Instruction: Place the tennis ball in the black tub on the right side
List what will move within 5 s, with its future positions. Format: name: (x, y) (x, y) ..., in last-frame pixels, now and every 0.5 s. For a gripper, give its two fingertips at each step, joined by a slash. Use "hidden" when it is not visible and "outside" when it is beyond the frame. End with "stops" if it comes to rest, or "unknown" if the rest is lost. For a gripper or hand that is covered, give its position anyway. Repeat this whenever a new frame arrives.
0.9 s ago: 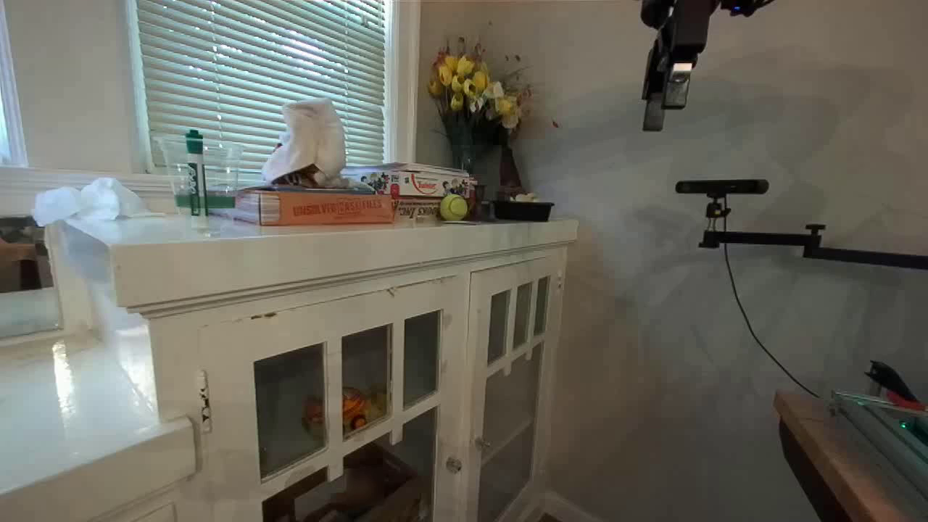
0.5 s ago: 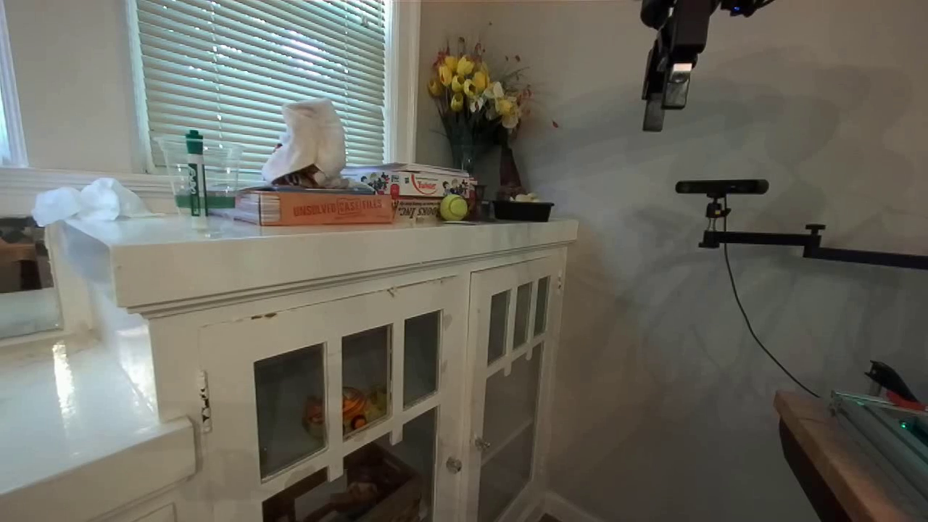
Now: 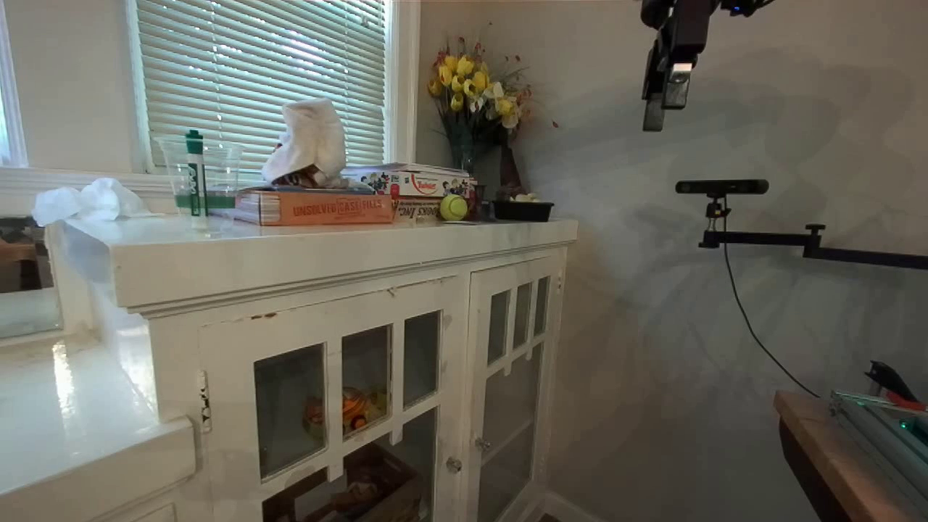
yellow-green tennis ball: (454, 207) (454, 207) (454, 207) (454, 207) (454, 207) (454, 207) (455, 197) (456, 186) (509, 139) (572, 137) (562, 160)
gripper: (653, 131)/(672, 110) (650, 130)/(667, 110) (583, 137)/(574, 128) (540, 167)/(519, 166) (499, 179)/(475, 180) (471, 196)/(447, 198) (452, 215)/(435, 217) (454, 203)/(437, 203) (509, 146)/(490, 144) (589, 140)/(567, 137) (567, 172)/(545, 168)

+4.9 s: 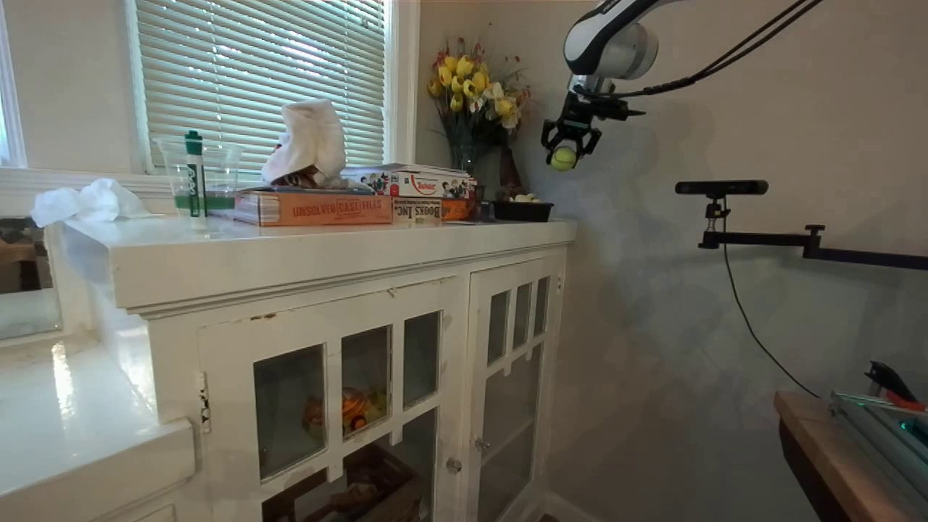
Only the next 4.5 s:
yellow-green tennis ball: (564, 158) (552, 169) (536, 180) (520, 193) (513, 203) stops
gripper: (572, 168)/(550, 164) (555, 185)/(534, 181) (547, 188)/(526, 185) (527, 199)/(507, 196) (529, 199)/(501, 194) (529, 163)/(499, 155) (520, 137)/(489, 126) (514, 139)/(486, 124) (527, 163)/(502, 152) (533, 194)/(507, 194)

